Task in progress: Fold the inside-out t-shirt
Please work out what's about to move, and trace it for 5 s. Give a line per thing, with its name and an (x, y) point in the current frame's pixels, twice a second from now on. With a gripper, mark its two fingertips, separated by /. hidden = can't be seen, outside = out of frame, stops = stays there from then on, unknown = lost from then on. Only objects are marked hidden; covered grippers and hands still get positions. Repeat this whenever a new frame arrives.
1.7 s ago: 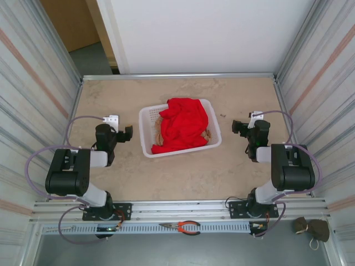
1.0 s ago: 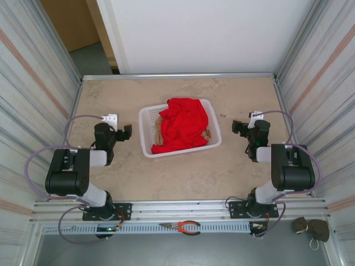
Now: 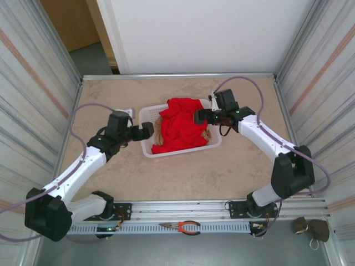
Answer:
white plastic basket: (180, 128) (193, 123) (207, 119) (217, 112) (223, 103) (228, 93) (234, 90) (242, 96) (249, 102) stops
red t-shirt: (182, 126) (197, 121) (211, 116) (222, 111) (225, 104) (228, 98) (233, 96) (240, 102) (246, 109) (217, 118) (188, 128)
tan garment: (182, 132) (195, 126) (208, 121) (215, 117) hidden hidden hidden hidden hidden hidden hidden
robot's left gripper: (133, 130)/(151, 127) (154, 129)/(171, 126) (181, 97)/(197, 95) (146, 104)/(163, 101) (138, 126)/(154, 121) (151, 132)/(168, 129) (161, 135)/(178, 135) (161, 136)/(178, 136) (161, 137)/(178, 136) (154, 132)/(171, 131) (131, 122)/(147, 117)
robot's right gripper: (197, 117)/(215, 117) (218, 116)/(233, 120) (232, 117)/(248, 124) (169, 155)/(184, 150) (176, 118)/(191, 119) (219, 88)/(233, 95) (238, 94)/(249, 102) (254, 109)/(264, 120) (249, 101)/(259, 110) (248, 84)/(248, 84) (196, 44)/(196, 44)

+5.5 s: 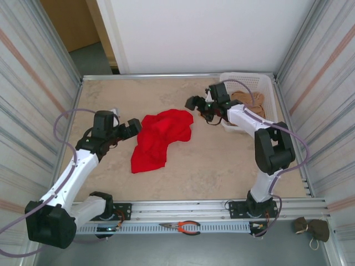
white plastic basket: (249, 102) (256, 102) (263, 101) stops
red t-shirt: (159, 137) (159, 137) (159, 137) (159, 137) (159, 134) (172, 113) (169, 121) (156, 141) stops
tan garment: (247, 107) (255, 107) (262, 108) stops
robot's left gripper: (122, 132)/(139, 125) (126, 134)/(143, 128) (165, 133)/(183, 140) (173, 135)/(173, 135) (138, 110)/(139, 110) (112, 92)/(113, 92) (113, 91)/(113, 91) (103, 113)/(115, 104) (115, 142)/(128, 133) (111, 137)/(120, 130) (115, 128)/(115, 128)
robot's right gripper: (187, 106)/(198, 113) (213, 107)/(225, 115) (194, 115)/(205, 120) (189, 123)/(200, 128) (183, 125)/(183, 125) (215, 76)/(215, 76) (211, 79)/(219, 85) (198, 121)/(208, 124) (183, 139)/(194, 139) (199, 124)/(209, 126) (192, 120)/(199, 122)

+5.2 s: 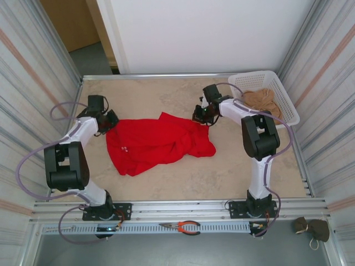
red t-shirt: (156, 142) (167, 105) (171, 94) (179, 111) (175, 73) (171, 83) (170, 110) (169, 117) (169, 120) (170, 121) (171, 123)
robot's left gripper: (114, 123)/(115, 122) (90, 73)/(90, 73) (85, 67)/(85, 66) (98, 68)/(99, 67) (114, 45)/(115, 45) (118, 83)/(118, 83) (132, 156)/(132, 156) (125, 170)/(136, 163) (130, 118)/(144, 111) (134, 111)/(148, 106) (129, 118)/(141, 111)
robot's right gripper: (194, 120)/(194, 120) (238, 56)/(238, 56) (241, 55)/(241, 55) (242, 42)/(242, 42) (215, 29)/(215, 29) (216, 73)/(216, 73) (219, 143)/(219, 143) (231, 145)/(240, 152) (200, 121)/(210, 125) (198, 126)/(202, 128) (209, 137)/(209, 137)

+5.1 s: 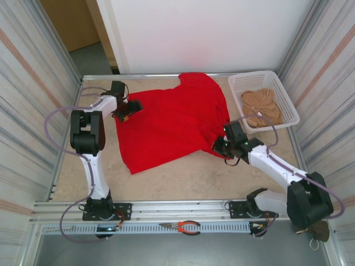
red t-shirt: (171, 123) (169, 135) (167, 140) (165, 143) (163, 143) (149, 142) (145, 142) (145, 142) (145, 141) (165, 138) (182, 137)
robot's left gripper: (128, 118)/(140, 111) (116, 144)/(126, 131) (127, 138)/(140, 127) (166, 100)/(181, 100) (157, 107)/(170, 102) (127, 114)/(138, 104) (129, 116)/(141, 105) (132, 134)/(144, 124) (124, 136)/(137, 127) (124, 134)/(137, 124) (135, 137)/(150, 131)
robot's right gripper: (214, 147)/(214, 147) (224, 155)/(224, 155) (226, 147)/(234, 152) (212, 137)/(217, 139) (202, 131)/(211, 134) (200, 108)/(211, 110) (182, 113)/(189, 114) (207, 87)/(214, 89) (170, 132)/(181, 133) (190, 128)/(200, 132) (201, 129)/(212, 131)

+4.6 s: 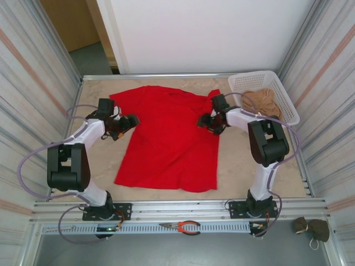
red t-shirt: (170, 137) (185, 137) (185, 137) (185, 137) (184, 136) (184, 136) (184, 135) (185, 133) (184, 131) stops
robot's left gripper: (125, 133)/(138, 124) (136, 137)/(151, 132) (135, 146)/(152, 143) (135, 147)/(152, 145) (154, 153)/(170, 162) (176, 157)/(189, 173) (188, 155)/(188, 155) (190, 141)/(190, 142) (189, 140)/(189, 141) (198, 129)/(199, 130) (223, 120)/(224, 121)
robot's right gripper: (199, 126)/(209, 130) (196, 136)/(208, 138) (200, 181)/(213, 179) (204, 184)/(204, 184) (206, 157)/(206, 157) (207, 157)/(207, 157) (207, 155)/(211, 155) (189, 178)/(189, 178) (191, 160)/(191, 160) (188, 133)/(188, 133) (163, 131)/(168, 134)

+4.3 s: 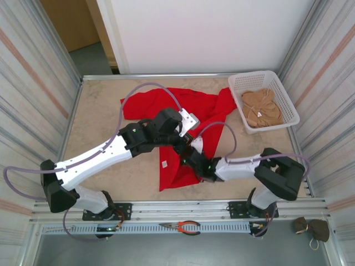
red t-shirt: (182, 130) (182, 130) (183, 129) (183, 129) (175, 124) (167, 119) (167, 122) (172, 126) (177, 114) (182, 120) (183, 134)
robot's left gripper: (192, 138)/(192, 138) (216, 118)/(217, 119) (241, 109)/(241, 109) (233, 109)/(233, 109) (171, 87)/(171, 87) (137, 117)/(137, 116) (137, 117)/(149, 110) (157, 110)/(170, 107) (162, 83)/(163, 83) (155, 98)/(156, 98) (148, 131)/(148, 131)
robot's right gripper: (186, 150)/(187, 150) (172, 127)/(173, 127) (155, 125)/(166, 130) (161, 125)/(175, 134) (172, 134)/(172, 134) (167, 92)/(167, 92) (173, 73)/(173, 73) (179, 86)/(179, 86) (220, 84)/(220, 84) (218, 106)/(218, 106) (203, 140)/(211, 141)

